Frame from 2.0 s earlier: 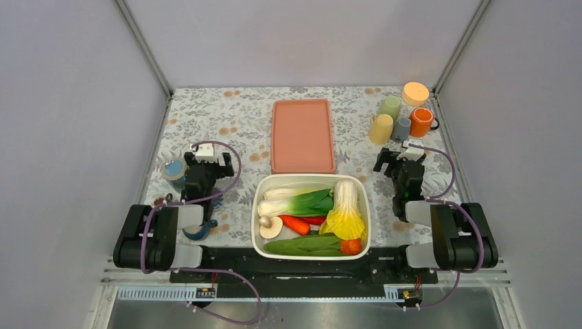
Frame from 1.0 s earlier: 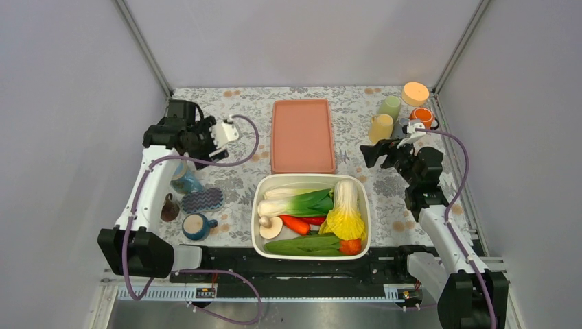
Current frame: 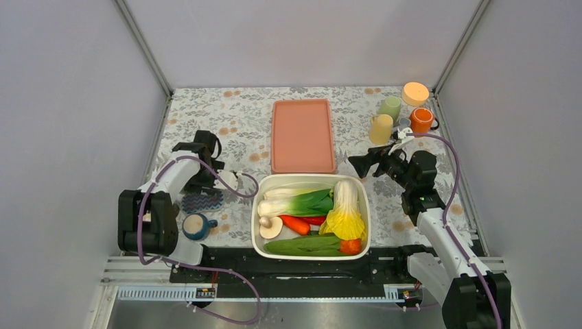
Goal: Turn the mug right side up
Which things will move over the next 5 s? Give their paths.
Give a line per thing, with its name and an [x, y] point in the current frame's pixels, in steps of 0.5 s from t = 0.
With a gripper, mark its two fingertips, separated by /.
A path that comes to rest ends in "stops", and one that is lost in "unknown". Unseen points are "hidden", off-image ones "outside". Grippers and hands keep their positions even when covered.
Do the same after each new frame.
light blue mug with yellow interior: hidden [189, 178] [204, 159] [227, 149] [247, 145] [248, 145] [255, 138] [266, 130] [291, 130] [316, 99] [313, 103]
robot's left gripper: [198, 174]/[193, 191] [196, 176]/[194, 180] [211, 144]/[213, 148] [229, 138]/[232, 140] [244, 133]/[247, 134] [246, 136]/[249, 137] [252, 126]/[254, 128] [254, 115]/[259, 118] [234, 109]/[253, 117] [221, 132]/[241, 141] [218, 137]/[239, 147]
robot's right gripper: [349, 157]/[368, 149] [349, 157]/[367, 149] [335, 158]/[353, 147] [280, 155]/[293, 145] [259, 146]/[269, 139] [262, 148]/[271, 139] [261, 141]/[266, 134] [268, 131]/[268, 131] [291, 133]/[291, 133] [313, 94]/[314, 94] [309, 106]/[310, 106]

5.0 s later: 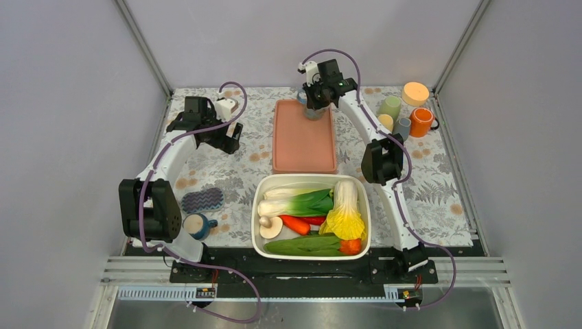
small brown mug: hidden hidden hidden [169, 209] [169, 209] [169, 209] [169, 209] [169, 209] [183, 191] [197, 180] [210, 169]
blue patterned sponge: [202, 200] [202, 200] [202, 200] [202, 200] [202, 200] [202, 200] [202, 200] [202, 200] [216, 193] [221, 192] [225, 191]
robot's left gripper: [218, 137]/[238, 147] [216, 147]/[235, 160] [212, 149]/[231, 162] [194, 160]/[207, 178] [156, 171]/[174, 190] [155, 185]/[171, 203] [157, 200]/[172, 211] [158, 202]/[171, 209] [172, 186]/[185, 190] [193, 167]/[205, 169] [201, 161]/[212, 161]
robot's right gripper: [309, 106]/[310, 106] [303, 103]/[313, 97] [309, 101]/[316, 97] [303, 101]/[321, 89] [303, 110]/[322, 94] [308, 135]/[326, 120] [307, 136]/[326, 122] [307, 137]/[325, 122] [303, 141]/[321, 129] [271, 156]/[288, 146] [254, 156]/[271, 152]

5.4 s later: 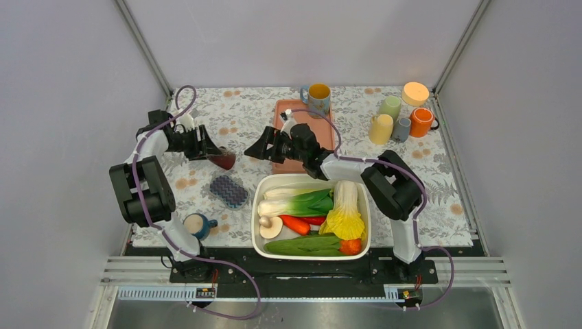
small brown mug: [223, 159] [232, 150] [238, 145] [244, 143] [250, 141] [269, 106] [288, 128] [293, 128] [294, 133] stops
robot's left gripper: [213, 157]/[222, 154] [222, 147]/[230, 145] [228, 141]/[235, 139] [235, 139]/[240, 138] [235, 142]/[240, 140] [211, 143]/[227, 143] [209, 153]/[227, 156] [218, 156]/[235, 160] [228, 149]/[245, 154] [242, 127]/[260, 134] [276, 131]/[291, 132]
robot's right gripper: [245, 152]/[259, 155] [241, 141]/[253, 149] [239, 132]/[247, 142] [241, 133]/[242, 136] [247, 134]/[247, 134] [264, 105]/[266, 105] [284, 133]/[285, 132] [288, 133]/[289, 131] [286, 137]/[290, 133] [286, 129]/[297, 117] [355, 136]/[376, 134]

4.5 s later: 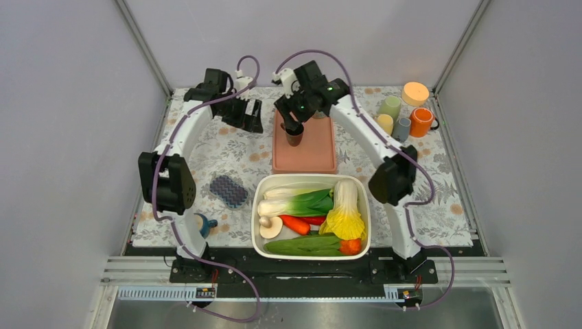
small brown mug: [294, 134] [294, 134] [293, 129] [289, 114] [285, 111] stops
robot's left gripper: [245, 125]/[263, 131] [276, 131]/[291, 131] [283, 132]/[289, 131] [281, 110]/[283, 110] [279, 108]/[281, 109] [276, 102]/[286, 107] [270, 93]/[289, 103] [260, 87]/[280, 100] [232, 145]/[244, 164] [210, 208]/[215, 230] [215, 210]/[218, 221]
robot's right gripper: [287, 126]/[300, 114] [357, 141]/[377, 139] [360, 144]/[380, 143] [358, 145]/[378, 144] [358, 146]/[378, 145] [357, 147]/[376, 145] [357, 147]/[376, 145] [357, 146]/[377, 144] [350, 150]/[372, 147] [347, 151]/[368, 147] [345, 152]/[366, 147]

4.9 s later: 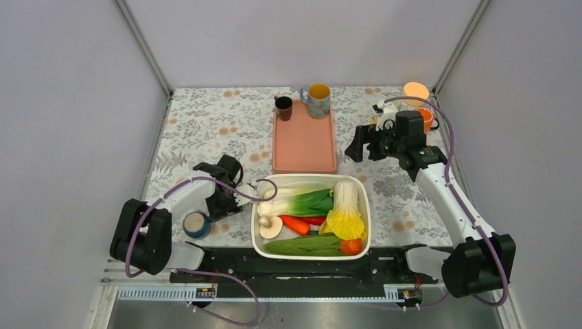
round dark blue mug: [197, 224] [198, 224] [197, 224] [197, 224] [198, 208] [217, 177] [244, 153] [262, 151] [276, 147] [288, 142] [293, 139]
robot's left gripper: [214, 210]/[217, 221] [214, 210]/[218, 224] [210, 211]/[214, 225] [210, 215]/[214, 225] [213, 200]/[214, 202] [225, 161]/[227, 162] [251, 132]/[252, 133] [265, 131]/[266, 132] [220, 113]/[242, 117] [204, 132]/[229, 136] [214, 139]/[237, 143]
robot's right gripper: [346, 151]/[367, 147] [345, 152]/[366, 147] [344, 152]/[364, 148] [343, 153]/[363, 148] [342, 153]/[361, 148] [306, 164]/[317, 155] [272, 160]/[278, 154] [256, 161]/[256, 159] [274, 150]/[275, 149] [287, 150]/[289, 149] [278, 146]/[288, 139]

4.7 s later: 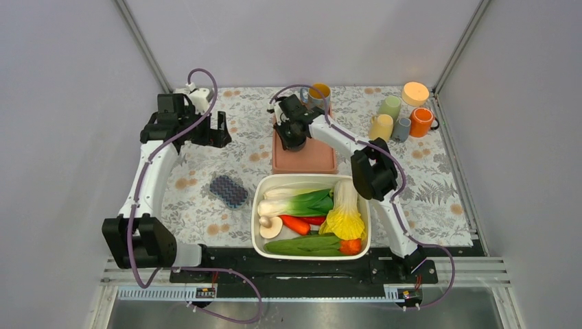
round dark blue mug: [294, 139] [292, 138] [291, 137] [291, 137] [288, 132] stops
yellow mug: [381, 129] [381, 129] [381, 129] hidden hidden [381, 129] [381, 130] [380, 131] [376, 133] [366, 123] [342, 105]
robot's left gripper: [208, 135]/[231, 139] [227, 137]/[248, 143] [270, 125]/[287, 129] [270, 128]/[284, 133] [267, 117]/[281, 123] [265, 116]/[281, 124] [267, 113]/[284, 123] [268, 121]/[285, 130] [268, 122]/[285, 131] [280, 122]/[295, 130] [312, 112]/[321, 116]
robot's right gripper: [285, 148]/[287, 147] [280, 145]/[292, 137] [356, 121]/[376, 120] [359, 139]/[379, 138] [366, 137]/[385, 137] [376, 118]/[397, 119] [371, 120]/[394, 117] [369, 130]/[390, 127] [367, 131]/[387, 129] [359, 118]/[378, 122] [336, 104]/[348, 108]

